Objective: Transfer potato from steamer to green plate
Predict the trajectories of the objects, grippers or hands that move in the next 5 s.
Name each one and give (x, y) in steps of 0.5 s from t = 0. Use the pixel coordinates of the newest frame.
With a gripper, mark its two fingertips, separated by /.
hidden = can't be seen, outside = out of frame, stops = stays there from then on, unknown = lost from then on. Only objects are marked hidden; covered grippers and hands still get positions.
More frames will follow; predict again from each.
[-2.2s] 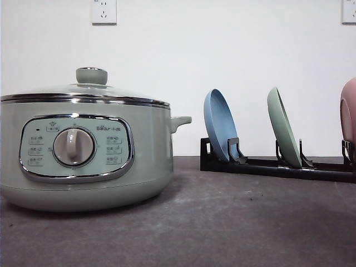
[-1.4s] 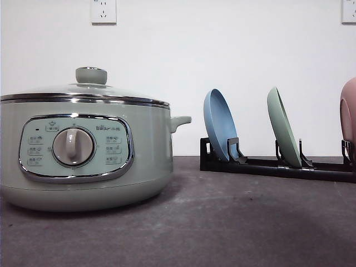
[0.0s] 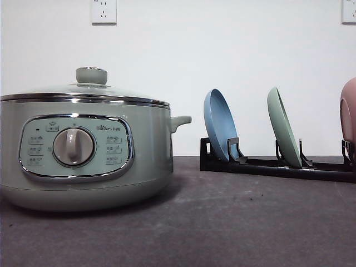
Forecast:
green plate: (284, 127) (284, 127) (284, 127) (284, 127) (284, 127) (284, 127) (284, 127) (283, 126) (279, 104) (271, 58) (282, 36)
robot's right gripper: outside outside outside outside/(309, 17) (264, 50)/(286, 63) (259, 86)/(276, 96) (264, 95)/(268, 97) (266, 96)/(266, 96) (257, 83)/(258, 83) (248, 22)/(248, 23) outside

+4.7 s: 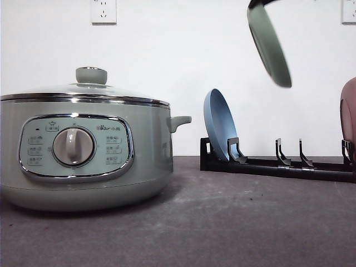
green plate: (269, 44) (290, 31) (281, 77) (275, 149) (275, 195) (272, 214) (271, 216) stops
robot's left gripper: outside outside outside outside outside outside outside outside outside outside (77, 52)/(108, 39)
robot's right gripper: (244, 5)/(245, 6) outside (245, 54)/(245, 54) (236, 145)/(236, 145) (247, 210)/(247, 210) (220, 255)/(239, 233) (184, 149)/(208, 144) outside outside outside outside

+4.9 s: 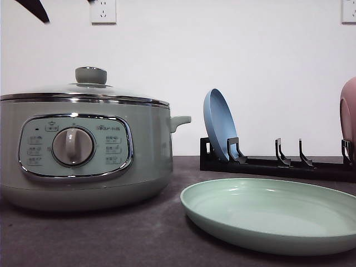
glass steamer lid: (86, 91) (86, 91) (86, 91) (86, 91) (86, 91) (71, 78) (47, 56) (23, 34) (19, 36) (17, 37) (16, 37)
robot's left gripper: (72, 39)/(103, 24) (92, 96)/(122, 88) (99, 102)/(124, 97) (105, 102)/(117, 99) (111, 100)/(111, 100) (100, 77)/(100, 77) (42, 36)/(42, 36) outside outside outside outside
robot's right gripper: outside outside outside outside outside outside outside outside outside outside/(118, 19) (57, 79)/(90, 100)

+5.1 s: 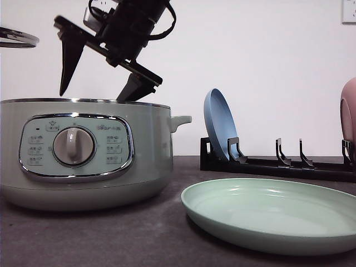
glass steamer lid: (16, 37) (16, 37) (16, 37) (17, 37) (17, 37) (18, 36) (18, 35) (18, 35) (19, 33) (22, 31) (30, 27)
orange-brown potato: hidden hidden hidden hidden hidden hidden hidden (108, 55) (134, 23) hidden hidden
robot's left gripper: outside outside outside outside outside outside outside outside outside outside (1, 24)/(1, 24)
robot's right gripper: (58, 93)/(92, 110) (57, 119)/(93, 132) (54, 136)/(92, 148) (55, 136)/(89, 147) (60, 137)/(85, 146) (58, 139)/(83, 148) (68, 143)/(71, 144) (84, 84)/(87, 85) (124, 22)/(125, 23) outside outside

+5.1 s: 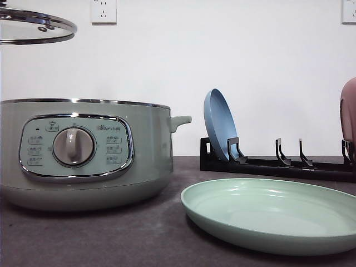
glass steamer lid: (32, 26) (42, 22) (46, 21) (49, 21) (52, 20) (64, 31) (80, 63) (86, 83) (85, 86) (85, 88) (85, 90)
orange-brown potato: hidden (273, 38) (272, 159) (272, 200) stops
robot's left gripper: (6, 23)/(6, 23) (29, 20)/(29, 20) (37, 19)/(37, 19) (41, 18)/(41, 18) (46, 17)/(46, 17) (68, 21)/(68, 21) (102, 65)/(102, 65) (111, 85)/(111, 85) (111, 90)/(111, 90) (112, 96)/(112, 96) (111, 99)/(111, 99)
robot's right gripper: outside (256, 26)/(257, 27) (252, 139)/(252, 140) (251, 184)/(258, 186) (240, 167)/(271, 176) (228, 56)/(256, 72) outside/(269, 13) outside/(271, 14) stops

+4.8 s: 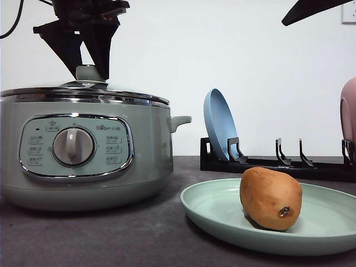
robot's left gripper: (110, 97)/(110, 97) (104, 101)/(118, 98) (97, 84)/(124, 78) (89, 13)/outside outside outside outside outside outside outside outside
robot's right gripper: outside/(273, 16) outside/(273, 16) outside/(273, 17) (254, 3)/(281, 30) (270, 1)/(297, 40) (284, 22)/(284, 22) (278, 19)/(278, 19) stops

